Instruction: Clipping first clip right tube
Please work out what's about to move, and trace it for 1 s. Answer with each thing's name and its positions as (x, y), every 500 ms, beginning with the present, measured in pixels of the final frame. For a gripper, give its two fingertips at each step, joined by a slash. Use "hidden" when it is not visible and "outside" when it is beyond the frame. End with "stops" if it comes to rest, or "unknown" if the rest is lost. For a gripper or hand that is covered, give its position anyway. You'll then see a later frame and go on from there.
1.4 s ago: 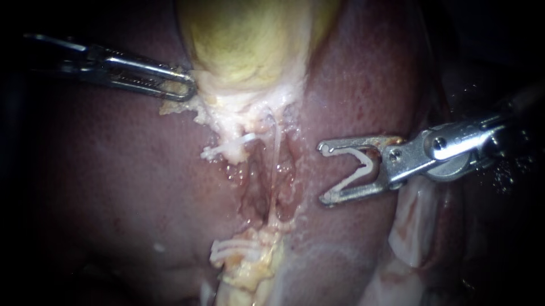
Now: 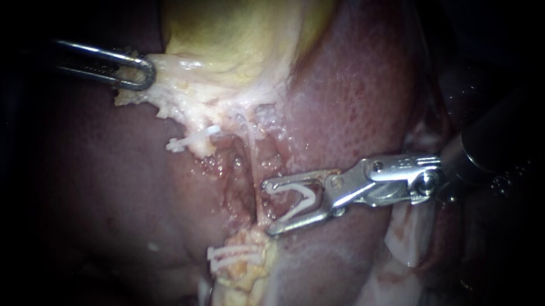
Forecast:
white surgical clip: (294, 202) (272, 211) (256, 229)
right gripper: (265, 185)/(268, 230) (242, 193)/(246, 236) (227, 210)/(232, 255)

